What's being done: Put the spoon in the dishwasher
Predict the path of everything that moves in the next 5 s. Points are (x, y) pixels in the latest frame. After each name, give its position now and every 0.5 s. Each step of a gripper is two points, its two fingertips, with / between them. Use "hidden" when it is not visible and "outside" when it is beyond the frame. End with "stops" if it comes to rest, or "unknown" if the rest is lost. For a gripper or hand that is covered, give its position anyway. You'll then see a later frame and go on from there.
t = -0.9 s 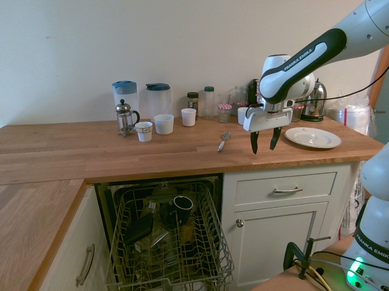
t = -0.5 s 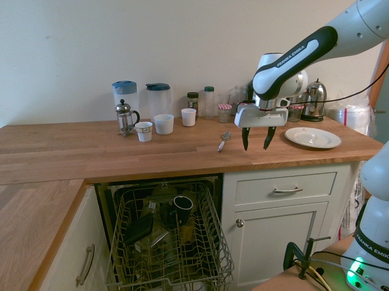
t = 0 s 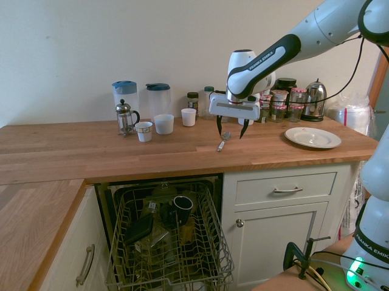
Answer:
white-handled metal spoon: (224, 141) (224, 141) (224, 141) (224, 141) (224, 141) (222, 142) (216, 135) (190, 149) (186, 178) (197, 202) (196, 217)
robot gripper: (220, 135)/(240, 139) (213, 139)/(230, 143) (214, 139)/(230, 143) (216, 140)/(229, 144) (218, 141)/(227, 144) (221, 142)/(225, 143) (215, 135)/(217, 135) (189, 149)/(191, 149) (185, 178)/(187, 178) (195, 202)/(198, 202) (194, 218)/(197, 217)

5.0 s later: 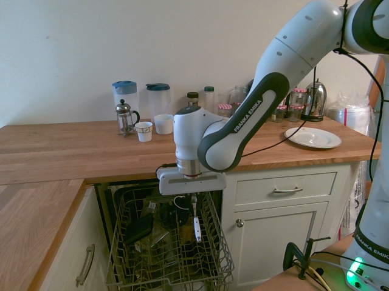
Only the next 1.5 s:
white-handled metal spoon: (196, 217) (199, 238) (200, 250) (196, 253)
robot gripper: (194, 218)/(197, 217) (197, 237)/(201, 236) (198, 247)/(201, 247) (194, 250)/(198, 249)

